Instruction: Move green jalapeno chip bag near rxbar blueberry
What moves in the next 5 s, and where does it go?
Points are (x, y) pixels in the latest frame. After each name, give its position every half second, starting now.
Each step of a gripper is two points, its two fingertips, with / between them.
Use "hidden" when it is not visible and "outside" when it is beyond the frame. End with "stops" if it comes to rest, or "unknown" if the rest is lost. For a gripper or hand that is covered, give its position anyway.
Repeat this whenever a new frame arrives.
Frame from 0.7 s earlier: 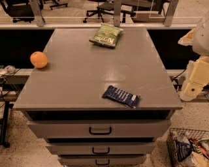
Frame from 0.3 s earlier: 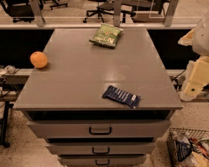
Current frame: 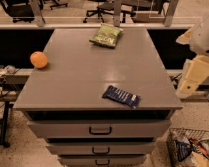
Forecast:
robot gripper with yellow fingers: (180, 95)/(178, 40) (146, 76)/(155, 31) (122, 56)/(140, 18) (118, 57)/(137, 20) (107, 56)/(128, 25) (94, 53)/(116, 31) (92, 50)/(113, 31) (96, 47)/(114, 31) (101, 45)/(116, 31) (105, 40)/(113, 32) (108, 35)/(112, 30)

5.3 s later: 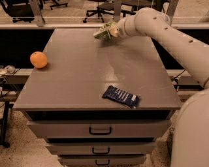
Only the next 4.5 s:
green jalapeno chip bag: (107, 31) (111, 37) (116, 42) (119, 52) (121, 63) (122, 69) (123, 71) (124, 71) stops
robot gripper with yellow fingers: (110, 31)/(113, 28) (117, 36)/(119, 32) (123, 41)/(125, 37) (130, 51)/(131, 46) (133, 61)/(134, 56) (135, 69)/(137, 63) (137, 71)/(138, 66) (142, 75)/(140, 63) (153, 82)/(140, 51) (161, 72)/(152, 36)

